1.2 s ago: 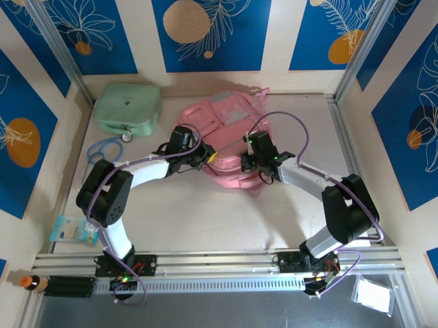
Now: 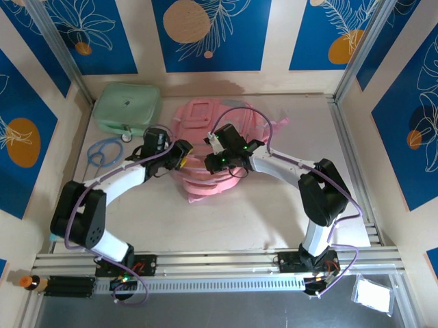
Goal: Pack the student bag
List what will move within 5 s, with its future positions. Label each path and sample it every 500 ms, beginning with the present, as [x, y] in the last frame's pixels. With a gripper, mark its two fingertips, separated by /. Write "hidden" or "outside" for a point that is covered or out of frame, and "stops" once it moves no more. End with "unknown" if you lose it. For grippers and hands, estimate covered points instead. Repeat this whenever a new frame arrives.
pink backpack: [216, 144] [218, 142] [221, 143] [222, 142] [228, 143] [233, 144] stops
robot's left gripper: [187, 158]/[192, 149] [194, 155]/[195, 154] [195, 154]/[196, 154] [194, 154]/[195, 153] [198, 153]/[199, 152] [195, 158]/[211, 151] [119, 161]/[144, 154] [118, 158]/[143, 156] [129, 156]/[153, 157] [129, 155]/[153, 155] unknown
robot's right gripper: [207, 166]/[208, 165] [210, 166]/[210, 166] [234, 165]/[234, 165] [243, 155]/[245, 155] [253, 142]/[266, 143] [276, 126]/[300, 134] [301, 153]/[325, 163] [290, 150]/[313, 155] [283, 153]/[306, 155] [283, 152]/[306, 154] unknown

